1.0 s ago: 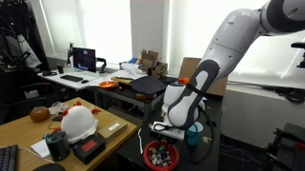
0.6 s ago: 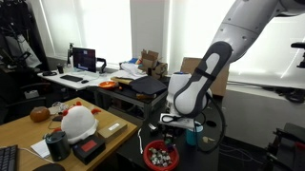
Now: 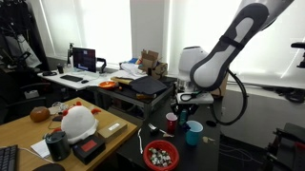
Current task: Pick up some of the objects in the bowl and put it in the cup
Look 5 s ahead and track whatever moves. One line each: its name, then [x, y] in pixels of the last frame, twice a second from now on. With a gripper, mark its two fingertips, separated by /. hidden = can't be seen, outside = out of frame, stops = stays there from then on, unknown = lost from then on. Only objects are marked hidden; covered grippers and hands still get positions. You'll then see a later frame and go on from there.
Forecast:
green and dark wrapped candies: [184, 121] [193, 105] [193, 100] [191, 98] [187, 96] hidden hidden hidden hidden [183, 107] [183, 107]
gripper: [185, 120]/[178, 121] [193, 101]/[187, 102] [197, 91]/[192, 92] [196, 91]/[191, 93] [191, 93]/[187, 96] [185, 93]/[181, 95] [184, 96]/[180, 99] [184, 100]/[181, 103] [184, 98]/[179, 103] [185, 97]/[176, 105] [187, 96]/[176, 103]

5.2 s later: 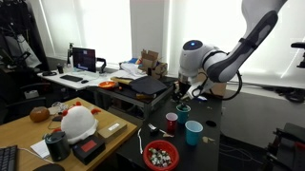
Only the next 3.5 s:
gripper: [189, 96]/[178, 102] [195, 96]/[181, 102] [206, 80]/[193, 87] [214, 64]/[203, 70] [218, 56]/[207, 60] [218, 52]/[208, 54] [222, 44]/[212, 46] [222, 42]/[212, 43]

